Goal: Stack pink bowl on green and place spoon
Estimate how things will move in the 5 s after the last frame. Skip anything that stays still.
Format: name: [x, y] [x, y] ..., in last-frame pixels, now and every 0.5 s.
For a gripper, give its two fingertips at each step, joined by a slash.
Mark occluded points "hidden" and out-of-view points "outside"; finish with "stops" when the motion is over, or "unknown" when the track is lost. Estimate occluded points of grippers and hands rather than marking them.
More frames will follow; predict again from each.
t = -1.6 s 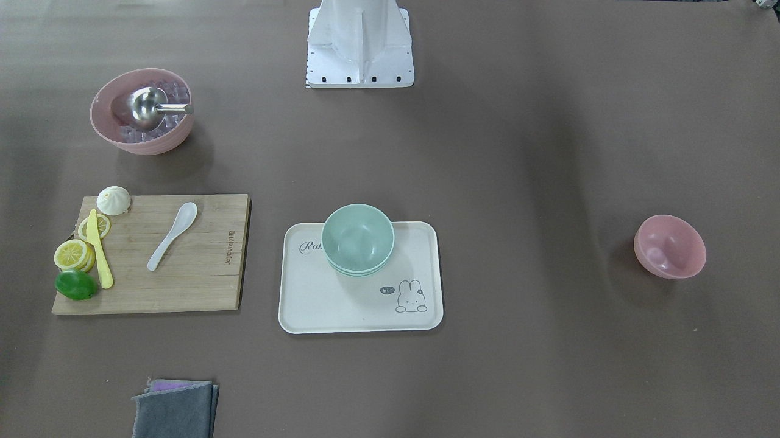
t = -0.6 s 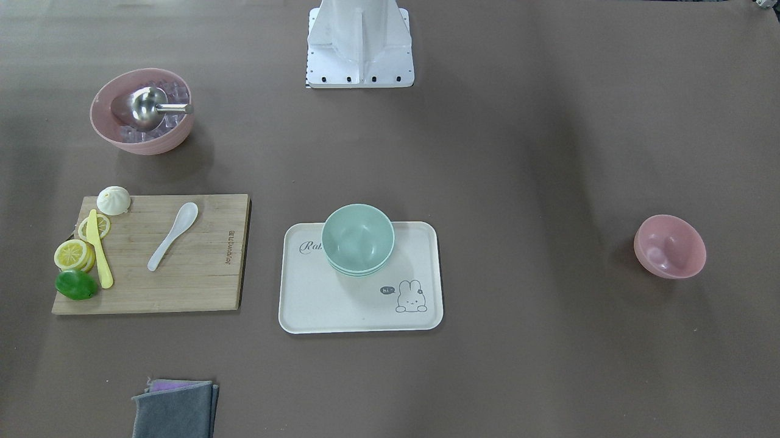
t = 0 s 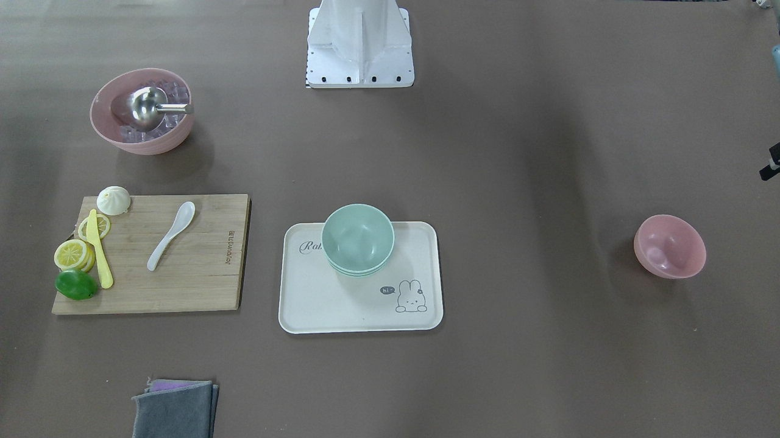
small pink bowl: [670, 247] [670, 247] [670, 247] [670, 247] [670, 247] [670, 247] [670, 247] [622, 253] [556, 259] [451, 244] [356, 229]
robot's left gripper: outside/[766, 177] outside/[756, 177] outside/[754, 176] outside/[751, 178] [754, 225]/[712, 213] [726, 245]/[689, 235] [713, 247]/[693, 242] [687, 253]/[685, 252] [593, 260]/[591, 260] [451, 248]/[449, 248] [396, 225]/[394, 225]
robot's right gripper: outside outside outside outside outside outside outside outside [50, 218]/outside [140, 225]/[89, 228] [168, 226]/[119, 229]

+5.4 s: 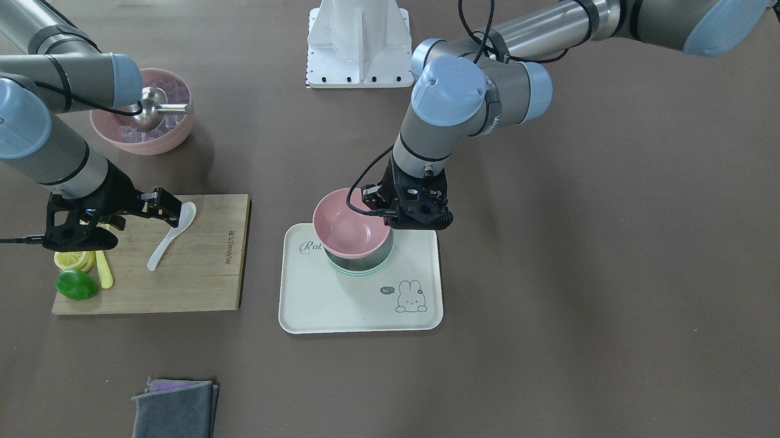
white spoon: [174, 234] [174, 234] [174, 234] [174, 234] [217, 239] [264, 244] [310, 249] [335, 249] [351, 249] stops
robot's left gripper: [390, 220]/[388, 220] [387, 219]/[386, 219] [399, 226]/[382, 226] [416, 223]/[369, 226] [416, 223]/[369, 226] [449, 230]/[403, 231] [552, 227]/[507, 222] [570, 228]/[524, 222] [582, 228]/[536, 222] [679, 227]/[631, 214] [747, 217]/[696, 200]
robot's right gripper: [178, 224]/[130, 227] [186, 234]/[141, 231] [195, 247]/[158, 240] [189, 246]/[163, 240] [181, 244]/[171, 242] [209, 246]/[201, 245] [316, 264]/[308, 261] [356, 258]/[337, 252] [248, 278]/[206, 269] outside outside

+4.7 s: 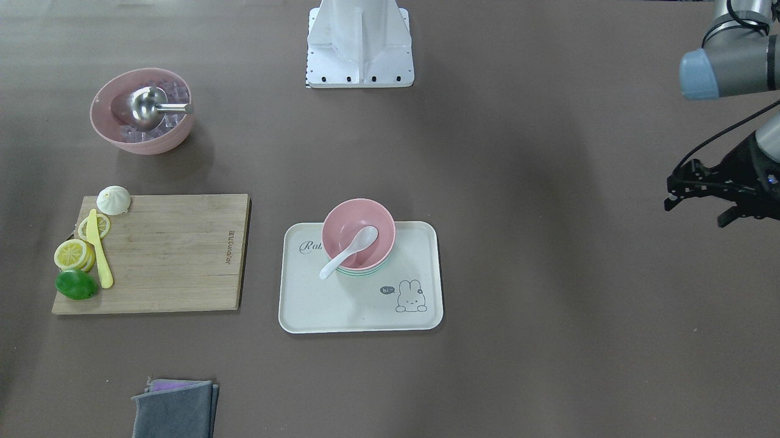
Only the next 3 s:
robot's left gripper: [718, 223]/[668, 207] [749, 216]/[699, 199] [749, 215]/[699, 198] [747, 213]/[698, 196] [745, 209]/[697, 193] [751, 208]/[702, 191] [777, 207]/[727, 192]

